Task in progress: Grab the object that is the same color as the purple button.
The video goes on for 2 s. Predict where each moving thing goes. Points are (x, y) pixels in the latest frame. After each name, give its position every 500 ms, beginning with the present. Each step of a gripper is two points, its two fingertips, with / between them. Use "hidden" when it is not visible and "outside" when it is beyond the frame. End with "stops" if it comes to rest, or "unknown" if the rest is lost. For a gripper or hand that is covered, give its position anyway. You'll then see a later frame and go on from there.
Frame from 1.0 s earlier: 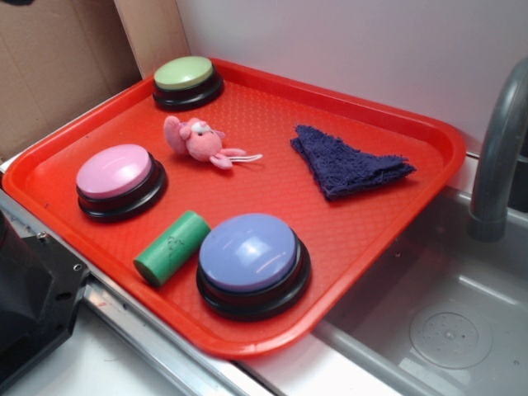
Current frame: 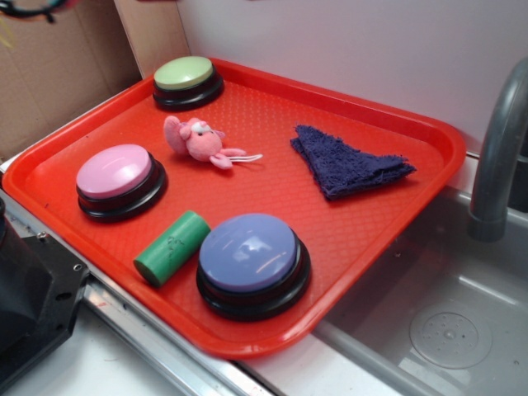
robot's right gripper: (190, 9)/(275, 5) (291, 94)/(369, 79) (322, 156)/(391, 139) (327, 189)/(395, 174) (336, 182)/(397, 166)

